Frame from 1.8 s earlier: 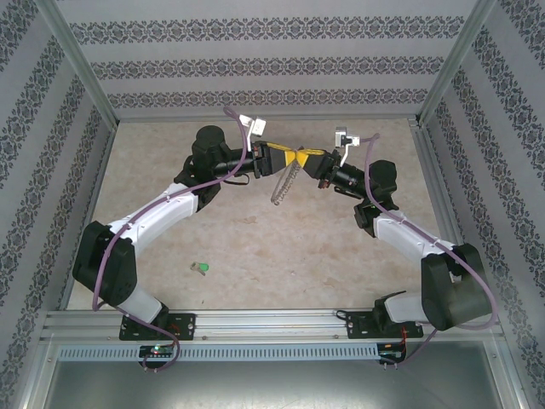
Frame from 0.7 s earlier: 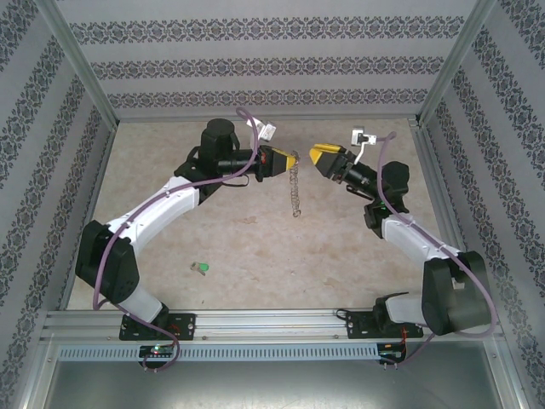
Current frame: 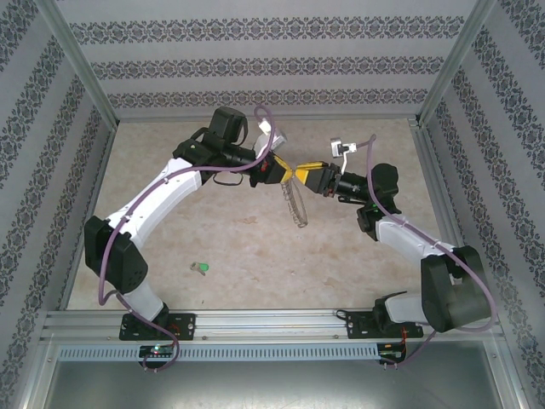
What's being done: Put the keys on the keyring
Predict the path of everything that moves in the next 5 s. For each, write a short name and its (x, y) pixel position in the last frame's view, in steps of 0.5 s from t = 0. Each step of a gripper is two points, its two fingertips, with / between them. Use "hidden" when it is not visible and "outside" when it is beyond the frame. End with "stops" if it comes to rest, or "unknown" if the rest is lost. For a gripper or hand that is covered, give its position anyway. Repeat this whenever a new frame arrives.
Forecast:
large metal keyring with small loops: (294, 198) (290, 203) (289, 197) (294, 198) (291, 199) (291, 192) (292, 182) (291, 183) (292, 182) (295, 177) (299, 173)
robot's left gripper: (291, 175)/(291, 175) (292, 176)/(292, 176) (292, 176)/(292, 176) (292, 175)/(292, 175) (293, 175)/(293, 175) (290, 164)/(294, 171) (275, 146)/(281, 150) (286, 151)/(289, 154) (294, 158)/(297, 160) (296, 156)/(299, 159) (296, 153)/(299, 156)
robot's right gripper: (297, 171)/(298, 169) (295, 173)/(295, 171) (294, 174)/(294, 172) (294, 178)/(295, 176) (294, 177)/(294, 175) (294, 173)/(294, 172) (296, 168)/(296, 168) (298, 159)/(298, 159) stops

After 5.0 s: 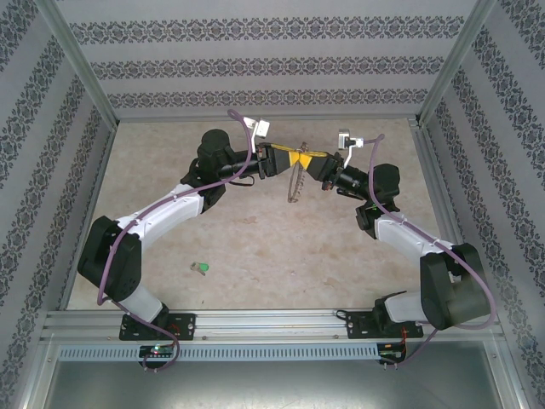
large metal keyring with small loops: (299, 173) (292, 177) (289, 179) (283, 183) (283, 183) (283, 182) (283, 182) (283, 181) (286, 180) stops
robot's left gripper: (295, 153)/(299, 156) (297, 153)/(298, 153) (295, 160)/(295, 160) (289, 172)/(289, 172) (288, 172)/(288, 172) (289, 170)/(289, 170) (290, 165)/(290, 165) (291, 165)/(291, 166) (291, 165)/(292, 166) (292, 165)/(292, 165) (288, 157)/(294, 166)
robot's right gripper: (300, 156)/(300, 156) (301, 156)/(301, 155) (312, 158)/(314, 154) (302, 172)/(302, 168) (296, 181)/(296, 179) (293, 177)/(293, 175) (291, 174)/(291, 172) (292, 170)/(293, 168) (294, 169)/(294, 168) stops

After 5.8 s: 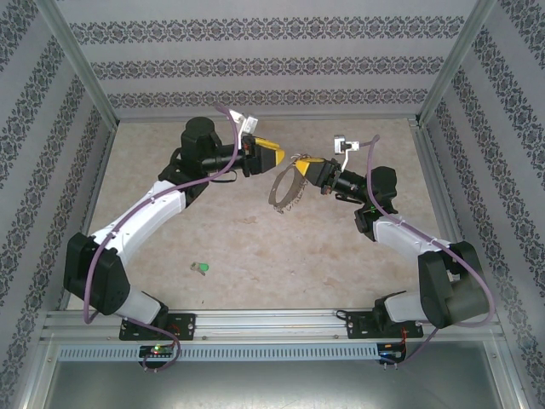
large metal keyring with small loops: (289, 183) (289, 181) (289, 179) (289, 178) (295, 183) (297, 185) (303, 189) (300, 192) (301, 186) (298, 176) (293, 171)
robot's left gripper: (279, 149)/(284, 154) (288, 156)/(291, 160) (292, 160)/(294, 162) (293, 159)/(294, 160) (294, 158)/(294, 158) (297, 161)/(297, 161) (297, 168)/(297, 168) (296, 168)/(297, 168) (287, 156)/(293, 163) (286, 150)/(289, 153) (291, 146)/(293, 148)
robot's right gripper: (298, 163)/(298, 163) (297, 162)/(297, 162) (297, 162)/(297, 162) (297, 162)/(297, 161) (298, 161)/(298, 159) (310, 154)/(311, 151) (303, 160)/(303, 158) (299, 167)/(299, 167) (300, 166)/(300, 166) (305, 152)/(305, 151) (299, 146)/(300, 146)

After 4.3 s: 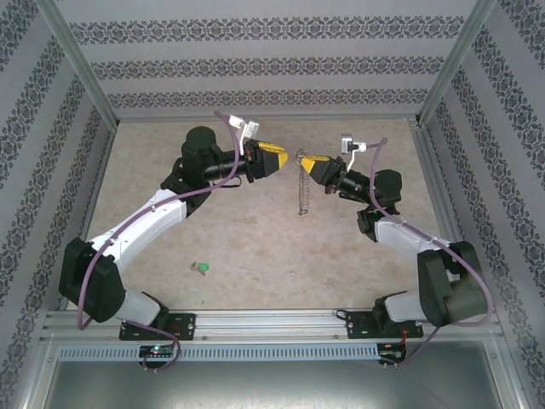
large metal keyring with small loops: (303, 181) (291, 169) (295, 173) (295, 171) (293, 171) (295, 178) (295, 186) (288, 197) (292, 197) stops
robot's left gripper: (283, 152)/(287, 156) (290, 148)/(291, 151) (292, 144)/(293, 146) (293, 145)/(294, 147) (293, 145)/(294, 146) (293, 145)/(293, 145) (294, 163)/(294, 163) (286, 174)/(286, 174) stops
robot's right gripper: (303, 160)/(303, 160) (302, 146)/(302, 146) (297, 146)/(298, 146) (298, 145)/(298, 145) (297, 145)/(297, 145) (297, 145)/(297, 145) (311, 146)/(312, 142) (312, 160)/(312, 157) (302, 173)/(302, 170) (304, 179)/(304, 177) (295, 180)/(295, 178)

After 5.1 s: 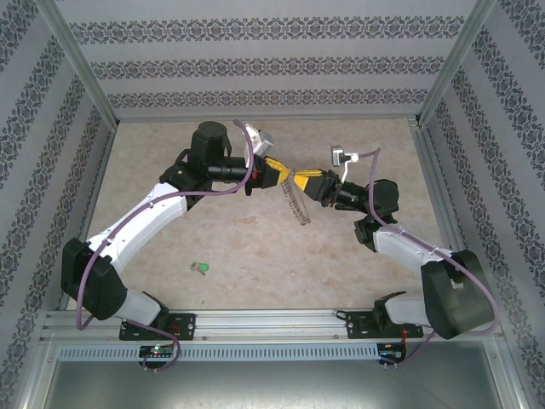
robot's right gripper: (295, 178)/(295, 176) (294, 175)/(294, 173) (293, 174)/(293, 171) (294, 172)/(294, 171) (294, 171)/(294, 170) (295, 167)/(295, 167) (294, 166)/(294, 166) (295, 166)/(295, 164) (301, 168)/(301, 164) (294, 177)/(293, 174) (292, 177)/(292, 176)

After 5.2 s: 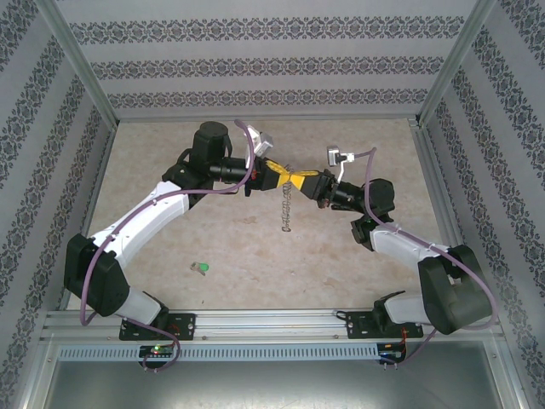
large metal keyring with small loops: (287, 198) (290, 194) (290, 191) (288, 186) (287, 188) (286, 186) (286, 184) (285, 184) (273, 178) (243, 163) (213, 147)
robot's left gripper: (289, 177)/(289, 177) (282, 170)/(284, 176) (282, 160)/(284, 165) (286, 161)/(287, 165) (289, 163)/(290, 167) (290, 164)/(290, 164) (289, 164)/(290, 165) (289, 164)/(289, 164) (272, 158)/(272, 158) (240, 136)/(241, 137) (210, 123)/(210, 123)
robot's right gripper: (291, 177)/(291, 177) (294, 173)/(294, 172) (295, 167)/(295, 167) (294, 166)/(294, 166) (292, 167)/(292, 166) (292, 166)/(292, 166) (292, 166)/(292, 166) (293, 166)/(293, 164) (291, 189)/(293, 187) (245, 228)/(254, 225) (209, 251)/(220, 247)

